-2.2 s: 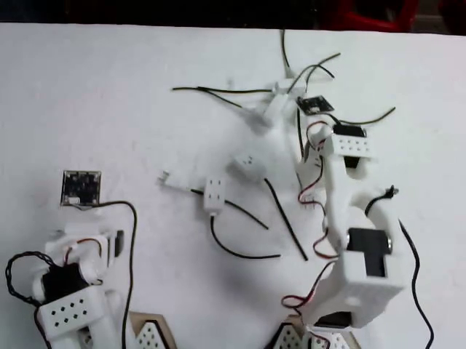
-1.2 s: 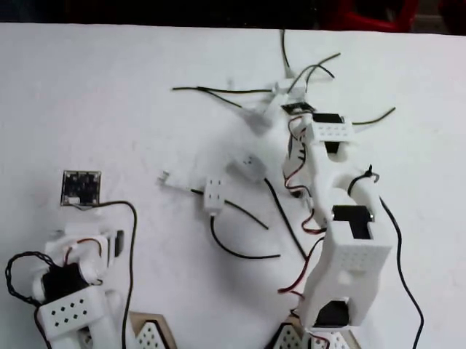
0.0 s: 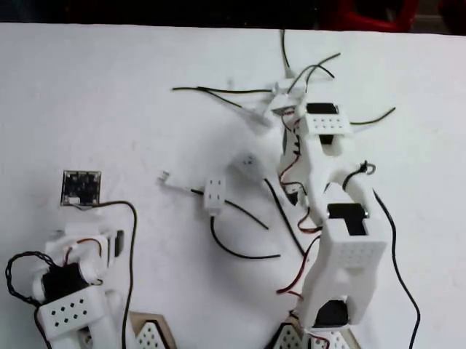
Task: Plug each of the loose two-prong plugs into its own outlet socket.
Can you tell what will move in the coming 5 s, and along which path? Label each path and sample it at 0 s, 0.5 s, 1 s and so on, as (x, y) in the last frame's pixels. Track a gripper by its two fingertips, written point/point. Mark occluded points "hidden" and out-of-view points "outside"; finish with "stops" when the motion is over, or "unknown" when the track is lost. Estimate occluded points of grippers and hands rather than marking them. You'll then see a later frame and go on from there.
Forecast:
white plug with black cord: (303, 191) (305, 191) (307, 193) (308, 193) (309, 193) (292, 197) (240, 202) (219, 204) (206, 205) (197, 203) (246, 178)
left gripper: (121, 233)/(114, 233) (121, 233)/(114, 233) (121, 233)/(114, 233) (121, 233)/(114, 233) (121, 233)/(114, 233) (120, 214)/(108, 216) (158, 180)/(123, 179) (174, 181)/(140, 175) (183, 190)/(156, 179) (189, 197)/(167, 182) (195, 201)/(165, 189)
right gripper: (293, 203)/(313, 198) (300, 203)/(316, 198) (301, 206)/(316, 201) (302, 206)/(317, 201) (304, 206)/(319, 201) (287, 208)/(302, 203) (234, 213)/(248, 205) (210, 213)/(222, 202) (197, 213)/(206, 199) (187, 212)/(193, 195) (233, 179)/(243, 171)

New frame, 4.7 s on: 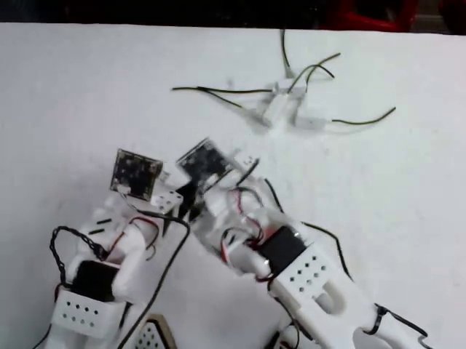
white plug with black cord: (199, 199) (277, 164) (283, 162) (291, 159) (293, 159) (292, 159) (288, 163) (261, 178) (224, 199) (209, 206) (207, 207)
white outlet socket with curved cord: hidden (214, 196) (214, 196) (214, 196) (208, 198) (195, 206) (186, 211) (186, 211) (186, 211) (189, 213) (191, 216)
left gripper: (188, 195)/(165, 180) (199, 206)/(165, 194) (206, 199)/(193, 194) (219, 195)/(212, 190) (223, 198)/(216, 192) (212, 211)/(206, 204) (200, 212)/(195, 205) (167, 196)/(161, 192) (137, 207)/(129, 204) (133, 213)/(126, 212) (133, 211)/(125, 210)
right gripper: (190, 211)/(191, 191) (261, 159)/(277, 157) (269, 155)/(285, 155) (278, 151)/(294, 153) (280, 151)/(296, 152) (279, 152)/(295, 153) (274, 156)/(291, 156) (248, 175)/(262, 171) (213, 204)/(226, 196) (201, 215)/(214, 206) (200, 216)/(212, 208)

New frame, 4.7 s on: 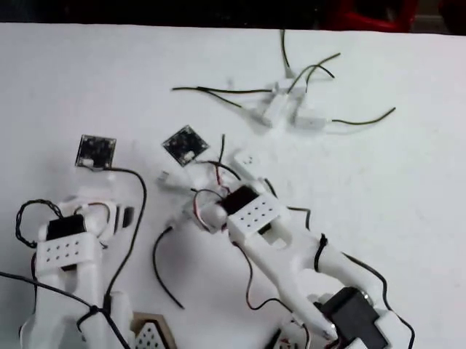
white plug with black cord: (208, 207) (207, 207) (206, 207) (205, 208) (244, 136) (283, 95) (297, 89) (296, 98) (295, 111) (293, 124) (291, 138)
white outlet socket with curved cord: (191, 214) (192, 217) (193, 220) (194, 223) (221, 143) (258, 96) (277, 87) (282, 98) (284, 113) (284, 127) (285, 140)
right gripper: (200, 216)/(213, 207) (200, 216)/(212, 208) (199, 217)/(212, 208) (199, 217)/(211, 209) (233, 143)/(247, 135) (271, 98)/(285, 94) (286, 90)/(301, 89) (282, 92)/(306, 94) (268, 120)/(293, 120) (246, 164)/(266, 160) (225, 209)/(239, 199)

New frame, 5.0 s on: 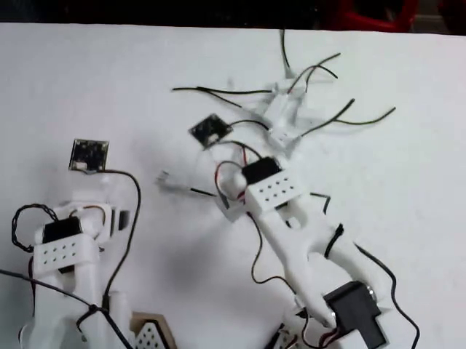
white plug with black cord: (176, 182) (178, 182) (179, 182) (235, 206) (257, 227) (257, 231) (256, 231) (245, 208) (239, 168) (259, 164) (276, 172)
right gripper: (225, 209)/(239, 199) (228, 208)/(241, 199) (232, 208)/(243, 199) (262, 200)/(276, 192) (266, 186)/(284, 181) (254, 222)/(272, 212) (247, 236)/(261, 229) (238, 213)/(252, 206) (232, 169)/(245, 163) (251, 165)/(265, 160) (269, 173)/(283, 169)

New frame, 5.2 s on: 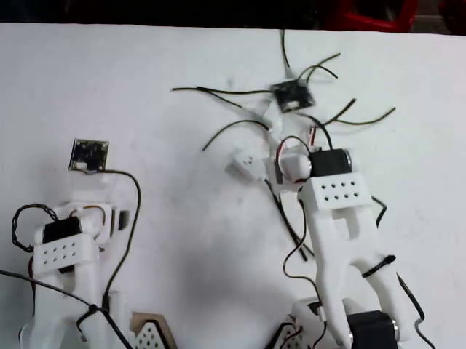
white plug with black cord: (278, 173) (272, 164) (261, 164) (286, 186) (300, 199) (299, 199) (296, 200) (292, 203) (288, 206) (287, 213) (288, 218)
right gripper: (272, 174)/(286, 170) (264, 167)/(277, 161) (256, 169)/(269, 163) (282, 185)/(299, 182) (297, 199)/(316, 197) (293, 208)/(312, 207) (291, 215)/(308, 213) (289, 217)/(305, 213) (287, 220)/(303, 214) (287, 225)/(302, 217) (286, 225)/(301, 217)

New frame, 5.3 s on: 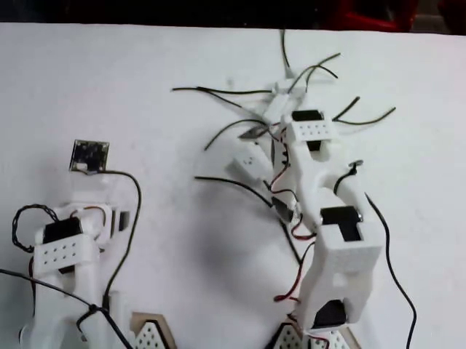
white plug with black cord: (288, 218) (288, 218) (288, 213) (289, 205) (290, 198) (262, 196) (236, 192) (225, 196) (243, 194) (288, 184) (333, 174)
left gripper: (128, 214)/(121, 214) (128, 214)/(121, 214) (128, 214)/(121, 213) (128, 213)/(120, 212) (127, 212)/(120, 212) (137, 188)/(129, 188) (168, 171)/(160, 170) (204, 179)/(196, 176) (214, 181)/(206, 177) (227, 177)/(220, 172) (240, 172)/(233, 167)
right gripper: (284, 220)/(299, 213) (283, 221)/(296, 213) (283, 217)/(296, 209) (284, 211)/(297, 204) (285, 206)/(298, 199) (257, 203)/(270, 194) (229, 200)/(242, 190) (218, 203)/(231, 194) (235, 199)/(249, 191) (279, 185)/(293, 182) (323, 171)/(338, 173)

